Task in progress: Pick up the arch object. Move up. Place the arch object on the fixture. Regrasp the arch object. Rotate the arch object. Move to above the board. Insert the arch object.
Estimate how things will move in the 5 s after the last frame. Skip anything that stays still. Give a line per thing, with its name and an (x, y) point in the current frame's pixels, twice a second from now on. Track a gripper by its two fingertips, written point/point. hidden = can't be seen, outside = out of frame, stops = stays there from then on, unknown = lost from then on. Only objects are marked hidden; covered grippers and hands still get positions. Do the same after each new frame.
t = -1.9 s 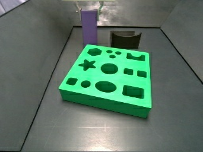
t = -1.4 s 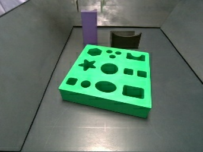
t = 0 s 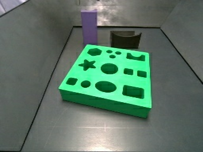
purple arch block: (90, 29) (90, 29) (90, 29) (90, 29) (90, 29) (90, 29) (90, 29) (90, 29) (90, 29) (89, 28) (89, 21)
gripper: (80, 5)/(97, 1) (83, 5)/(94, 0) (87, 6)/outside (91, 6)/outside (94, 5)/(84, 0) (97, 5)/(81, 1) (99, 4)/(79, 2) (100, 3)/(78, 3) (99, 13)/(78, 13) (95, 21)/(83, 21) (95, 11)/(86, 11)

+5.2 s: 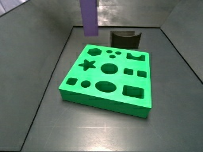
purple arch block: (89, 16) (90, 8) (90, 4) (88, 2) (88, 3) (91, 5) (95, 7) (100, 11) (107, 14) (114, 15) (120, 17)
gripper: (95, 6)/(85, 6) outside outside outside outside outside outside outside outside outside outside

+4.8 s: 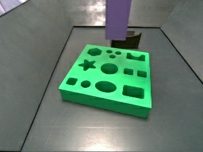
purple arch block: (117, 16) (123, 19) (130, 26) (135, 33) (138, 32) (141, 31) (142, 31) (140, 32) (138, 33) (135, 34) (132, 35)
green shape-sorter board: (108, 80) (108, 80) (108, 80) (108, 80) (108, 80) (108, 80) (108, 80) (108, 80) (107, 80) (103, 79) (100, 78)
gripper: outside (134, 3)/(120, 2) (139, 18)/(125, 18) (143, 24)/(130, 24) (146, 21)/(133, 22) (151, 22)/(138, 22) (150, 21)/(137, 22) (148, 22)/(135, 22) (147, 23)/(134, 23) (141, 25)/(129, 24) (138, 26)/(125, 25)

